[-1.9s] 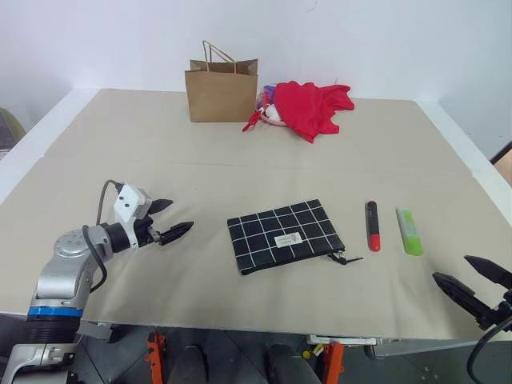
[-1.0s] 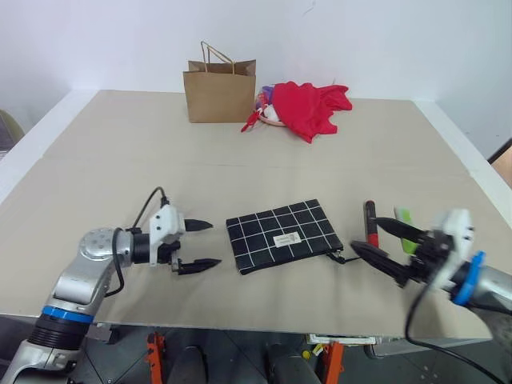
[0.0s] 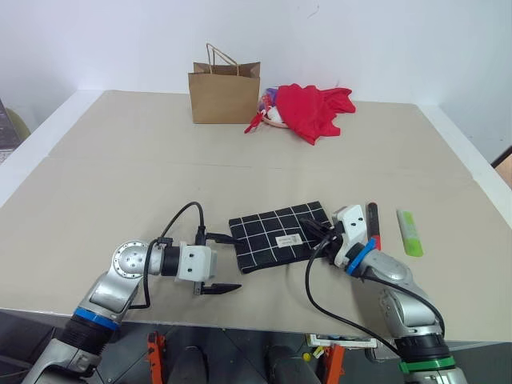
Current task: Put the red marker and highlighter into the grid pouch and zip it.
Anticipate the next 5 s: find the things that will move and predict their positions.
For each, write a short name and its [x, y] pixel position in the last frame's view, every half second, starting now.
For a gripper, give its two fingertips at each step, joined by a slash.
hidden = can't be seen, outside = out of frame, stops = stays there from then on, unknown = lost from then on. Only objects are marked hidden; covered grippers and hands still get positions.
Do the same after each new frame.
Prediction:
black grid pouch: [285, 236] [287, 237] [286, 233] [283, 223] [285, 215] [287, 219] [288, 220] [289, 224] [289, 222] stops
left gripper: [245, 242]/[242, 286] [257, 233]/[261, 274] [265, 231]/[269, 261] [266, 227]/[268, 243] [266, 223]/[267, 227] [262, 226]/[263, 230] [264, 227]/[265, 230] [267, 229]/[267, 232] stops
right gripper: [298, 220]/[304, 218] [299, 221]/[305, 219] [305, 219]/[315, 215] [319, 216]/[339, 203] [332, 224]/[361, 204] [326, 254]/[355, 229] [338, 248]/[346, 241] [330, 250]/[333, 245] [295, 238]/[297, 234] [320, 227]/[333, 224] [362, 217]/[388, 214]

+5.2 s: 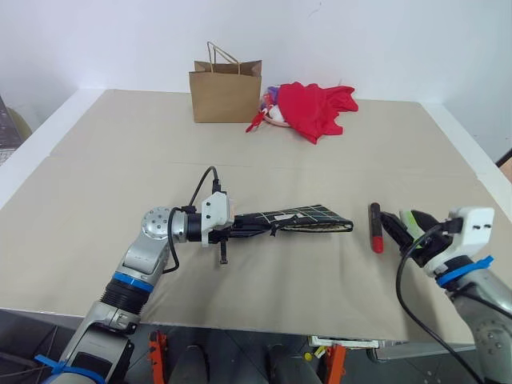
black grid pouch: [291, 220] [292, 220] [293, 222] [296, 224] [299, 229] stops
black marker with red cap: [375, 228] [375, 227] [368, 224] [348, 228] [351, 242] [346, 239] [332, 235] [319, 231] [314, 230] [314, 230] hidden
green highlighter: [413, 234] [413, 234] [414, 234] [418, 234] [418, 234] [418, 234] [420, 235] [422, 236] [420, 236] [396, 242] [362, 244]
right gripper: [379, 213]/[410, 210] [362, 232]/[389, 231] [366, 234]/[377, 229] [355, 242]/[359, 228] [358, 254]/[362, 239] [364, 248]/[373, 235] [382, 239]/[398, 232] [399, 231]/[424, 228] [401, 238]/[432, 238] [390, 250]/[402, 239] [363, 256]/[363, 234]

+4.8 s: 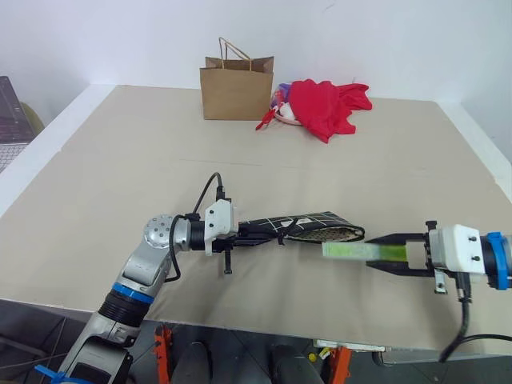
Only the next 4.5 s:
black grid pouch: [302, 229] [302, 229] [302, 225] [302, 226] [302, 229] [303, 231] [303, 232] [305, 235] [304, 237] [290, 238]
green highlighter: [365, 251] [354, 235] [325, 232] [314, 232] hidden hidden hidden hidden hidden hidden
left gripper: [274, 235]/[274, 238] [275, 235]/[276, 238] [279, 234]/[279, 237] [279, 234]/[279, 237] [277, 235]/[277, 239] [277, 237]/[278, 240] [278, 238]/[278, 241] [278, 240]/[279, 244] [277, 242]/[278, 245] [261, 223]/[260, 248]
right gripper: [366, 263]/[365, 242] [355, 247]/[355, 226] [323, 243]/[323, 221] [307, 265]/[301, 224] [293, 263]/[289, 213] [282, 244]/[283, 218] [294, 240]/[294, 235] [365, 246]/[366, 241] [386, 252]/[387, 247] [374, 237]/[385, 220]

